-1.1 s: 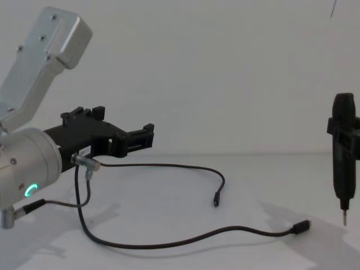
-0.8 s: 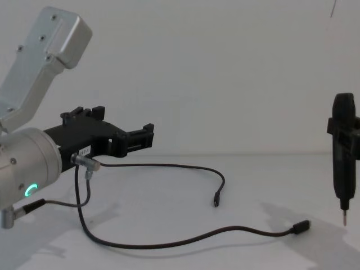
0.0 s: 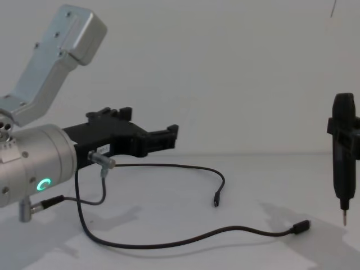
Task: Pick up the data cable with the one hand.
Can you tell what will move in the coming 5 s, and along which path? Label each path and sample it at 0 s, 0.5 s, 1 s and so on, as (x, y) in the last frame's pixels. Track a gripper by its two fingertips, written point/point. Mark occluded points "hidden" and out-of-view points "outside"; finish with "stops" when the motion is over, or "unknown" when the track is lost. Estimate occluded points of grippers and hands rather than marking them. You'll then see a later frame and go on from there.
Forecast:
black data cable: (175, 211) (175, 211) (175, 211) (175, 211) (175, 211) (175, 211) (175, 207) (175, 203) (175, 198) (174, 189) (172, 180)
black test pen: (344, 153) (344, 153) (344, 153) (344, 153) (344, 153) (344, 153) (344, 153) (344, 153) (343, 149) (337, 132) (331, 114)
left gripper: (127, 113)/(174, 132) (164, 130)/(206, 150) (191, 161)/(227, 185) (201, 181)/(231, 206) (211, 195)/(238, 222) (223, 209)/(246, 237) (230, 209)/(245, 228) (237, 208)/(244, 220) (241, 203)/(243, 209) (238, 183)/(239, 189) (235, 163)/(236, 168)
right gripper: (331, 125)/(339, 135) (331, 125)/(339, 135) (331, 125)/(339, 135) (331, 125)/(339, 135) (331, 125)/(339, 135) (331, 125)/(339, 135) (331, 125)/(339, 135) (331, 125)/(339, 135) (330, 122)/(338, 132) (325, 105)/(333, 114) (320, 88)/(328, 97)

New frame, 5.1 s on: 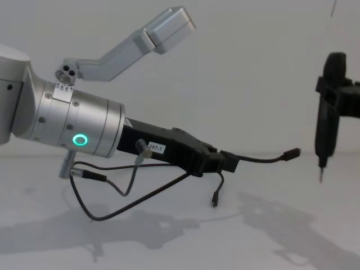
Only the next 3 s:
black test pen: (330, 111) (310, 84) (306, 79) (309, 83) (311, 92) (313, 100) (314, 98)
right gripper: (319, 84)/(327, 93) (301, 58)/(308, 67) (299, 53)/(305, 63) (301, 59)/(308, 69) (303, 67)/(309, 78) (305, 75)/(313, 86) (307, 73)/(315, 83)

